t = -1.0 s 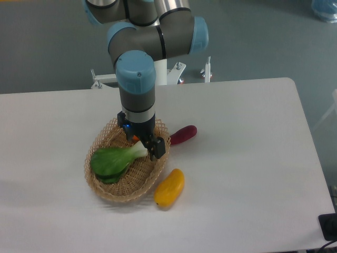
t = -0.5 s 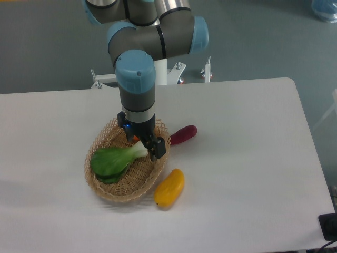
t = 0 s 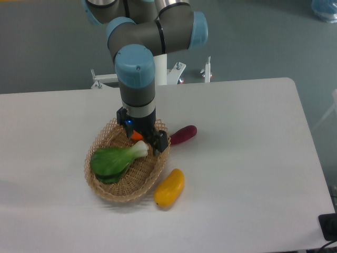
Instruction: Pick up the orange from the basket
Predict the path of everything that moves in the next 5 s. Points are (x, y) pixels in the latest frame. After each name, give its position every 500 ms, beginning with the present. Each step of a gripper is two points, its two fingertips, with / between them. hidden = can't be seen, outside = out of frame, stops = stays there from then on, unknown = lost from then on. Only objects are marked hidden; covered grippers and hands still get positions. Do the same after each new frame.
orange: (136, 130) (136, 130) (136, 130) (136, 130) (136, 130) (139, 131) (141, 135) (145, 142) (160, 150) (181, 151) (198, 144)
gripper: (155, 153)/(132, 136) (160, 135)/(131, 130) (153, 128)/(127, 123) (150, 131)/(124, 124) (150, 132)/(125, 125) (148, 132)/(130, 127) (147, 133)/(132, 129) (151, 144)/(136, 138) (163, 153)/(147, 145) (187, 153)/(170, 144) (206, 147)/(190, 137)

